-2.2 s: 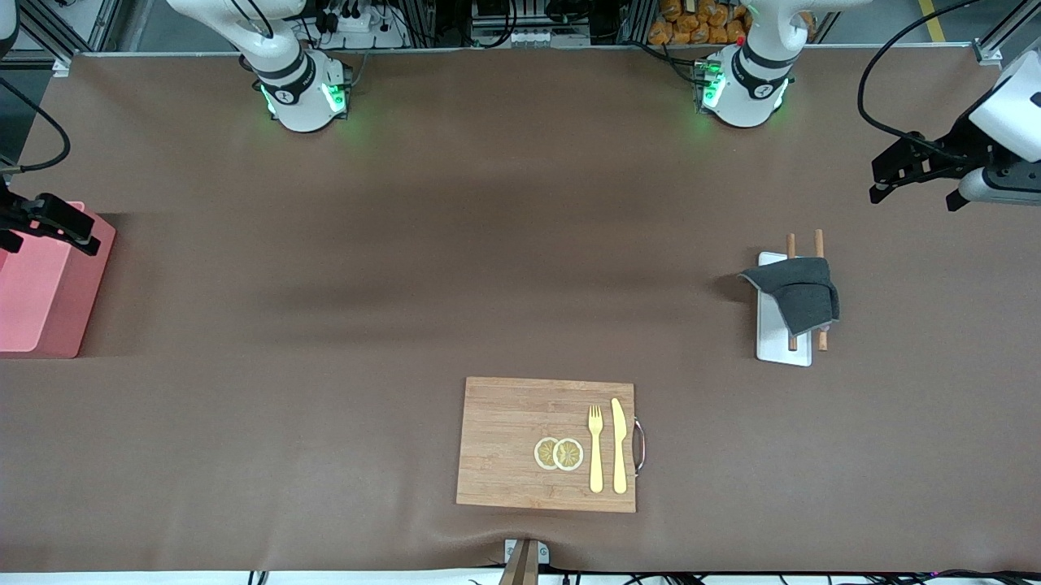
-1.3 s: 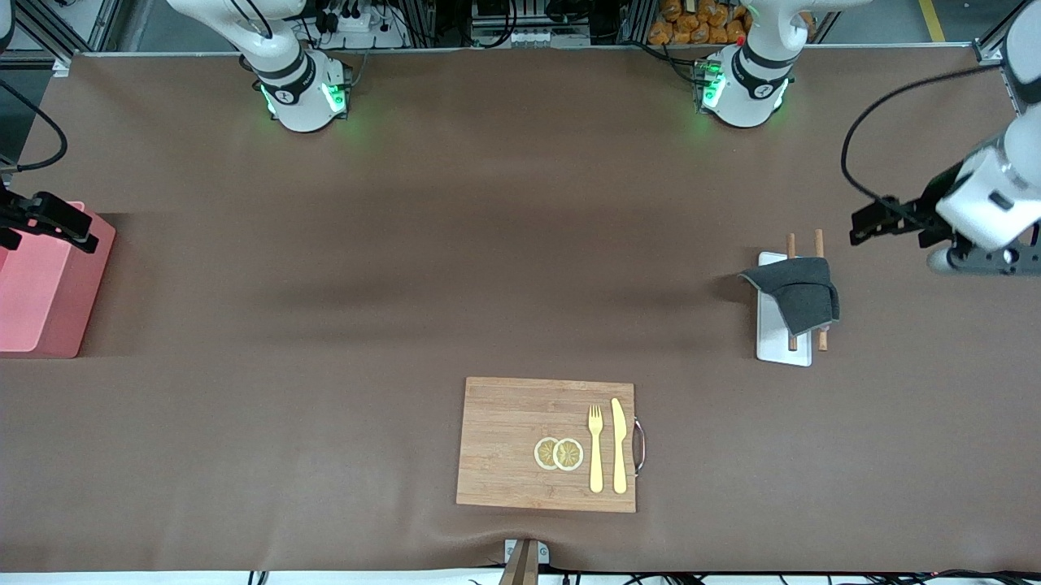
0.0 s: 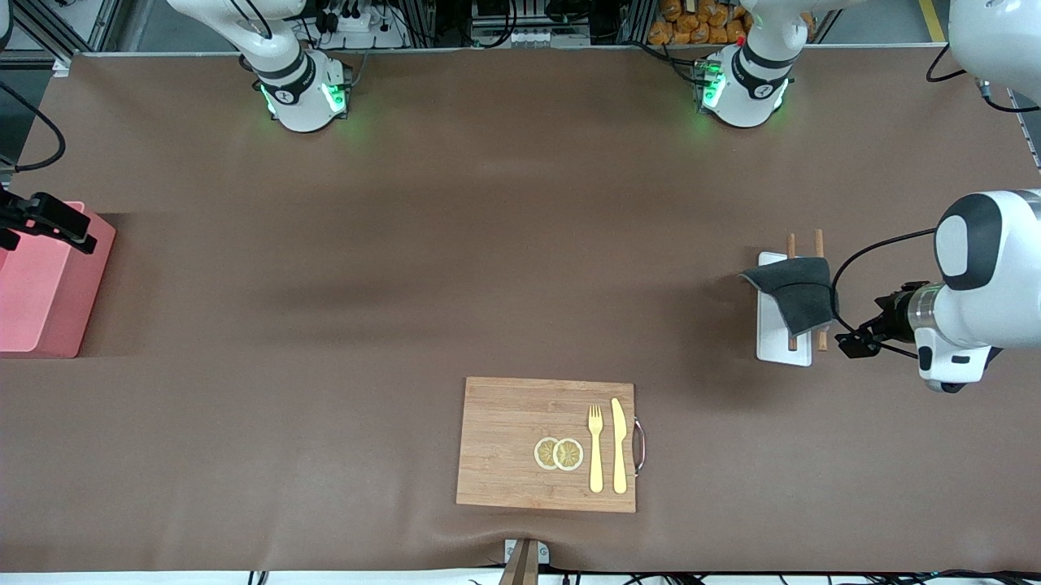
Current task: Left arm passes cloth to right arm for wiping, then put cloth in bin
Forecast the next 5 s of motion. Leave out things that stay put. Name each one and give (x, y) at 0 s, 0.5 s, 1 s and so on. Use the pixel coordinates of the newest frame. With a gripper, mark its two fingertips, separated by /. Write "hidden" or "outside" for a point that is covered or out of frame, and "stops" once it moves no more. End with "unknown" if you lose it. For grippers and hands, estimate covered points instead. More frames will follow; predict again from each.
grey and red cloth: (797, 292) (797, 292) (797, 292) (797, 292) (797, 292) (794, 293) (790, 295) (789, 301) (775, 322) (661, 293) (563, 279)
robot's left gripper: (842, 339)/(878, 305) (825, 346)/(846, 301) (808, 353)/(815, 306) (809, 350)/(813, 304) (803, 342)/(806, 296) (799, 334)/(800, 299) (803, 315)/(803, 306) (814, 313)/(814, 312) (797, 289)/(797, 288) (680, 267)/(681, 266) (574, 250)/(575, 249)
robot's right gripper: (18, 244)/(90, 247) (22, 246)/(93, 249) (28, 248)/(98, 251) (31, 248)/(101, 250) (45, 251)/(109, 253) (48, 254)/(110, 256) (49, 255)/(111, 256) (51, 255)/(114, 256) (59, 255)/(122, 255) (91, 249)/(150, 255) (220, 215)/(257, 247)

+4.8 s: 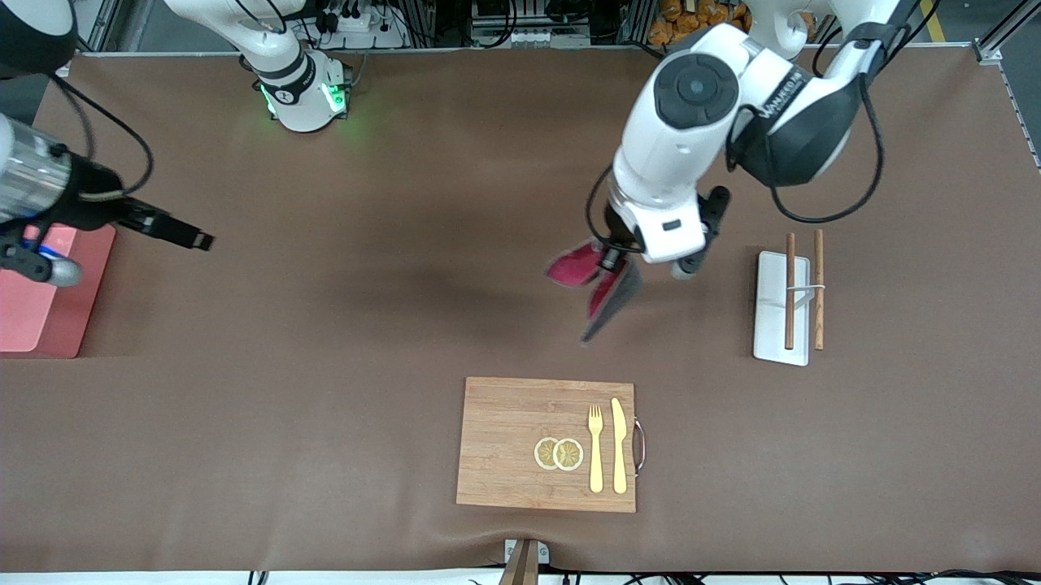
grey and red cloth: (599, 284) (521, 271) (478, 257) (453, 252) (452, 258) (441, 268) (429, 278) (368, 290) (270, 303) (172, 315) (138, 325)
robot's left gripper: (613, 255)/(614, 254) (535, 244)/(535, 243) (476, 223)/(476, 222) (446, 220)/(447, 220) (446, 222)/(446, 221) (448, 225)/(449, 224) (448, 239)/(463, 215) (522, 290)/(538, 245) (676, 346)/(687, 293) (786, 344)/(802, 292) (838, 347)/(859, 300)
robot's right gripper: (164, 222)/(210, 243) (287, 216)/(316, 258) (367, 226)/(386, 278) (424, 213)/(440, 268) (444, 223)/(451, 246) (446, 235)/(447, 236) (431, 246)/(431, 247) (414, 287)/(414, 288) (321, 315)/(322, 316) (150, 310)/(151, 310) (94, 316)/(96, 316)

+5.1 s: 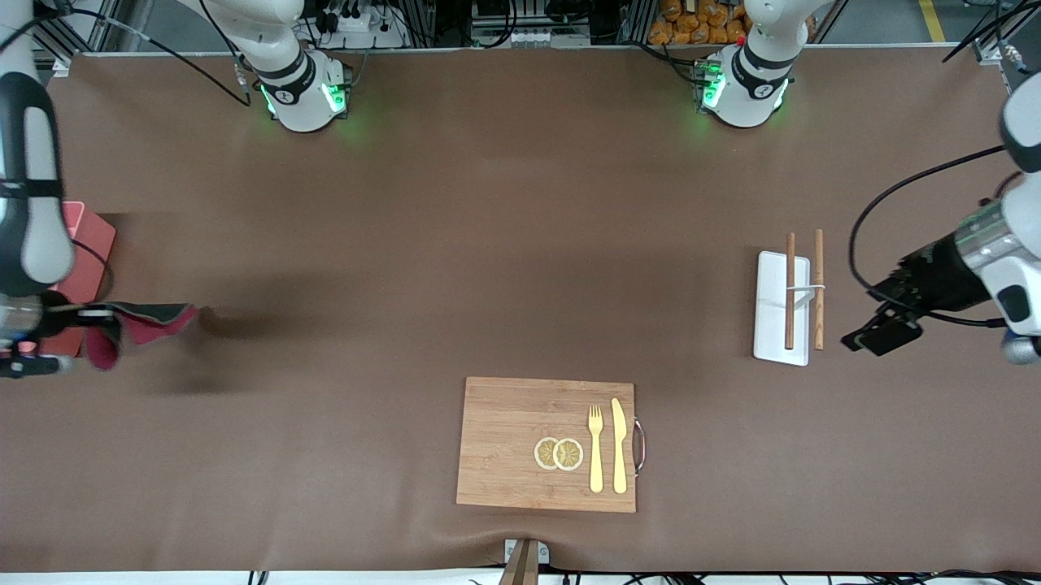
grey and red cloth: (137, 327) (273, 330) (385, 327) (322, 341) (178, 310) (34, 278) hidden (31, 307) stops
robot's left gripper: (849, 343)/(872, 298) (890, 299)/(932, 265) (895, 228)/(953, 214) (900, 192)/(968, 202) (881, 198)/(952, 204) (872, 199)/(943, 205) (876, 200)/(948, 205) (882, 199)/(954, 204) stops
robot's right gripper: (115, 318)/(116, 318) (259, 327)/(260, 327) (384, 320)/(385, 321) (298, 332)/(300, 332) (98, 314)/(100, 314) outside outside outside outside (14, 326)/(66, 312) (79, 309)/(135, 308)

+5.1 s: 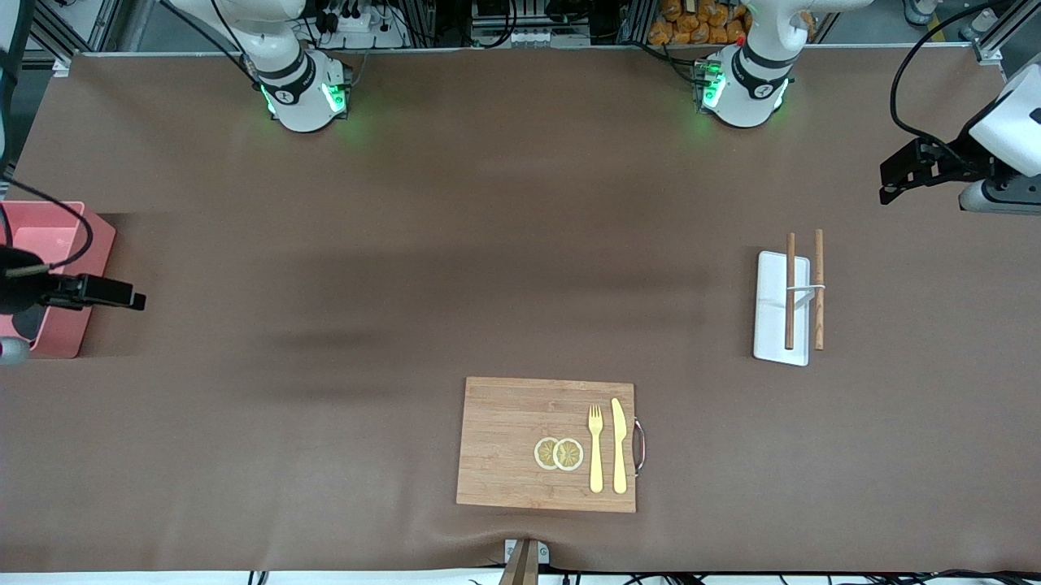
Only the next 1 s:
robot's right gripper: (83, 303)/(140, 303) (81, 274)/(140, 276) (101, 265)/(160, 265)

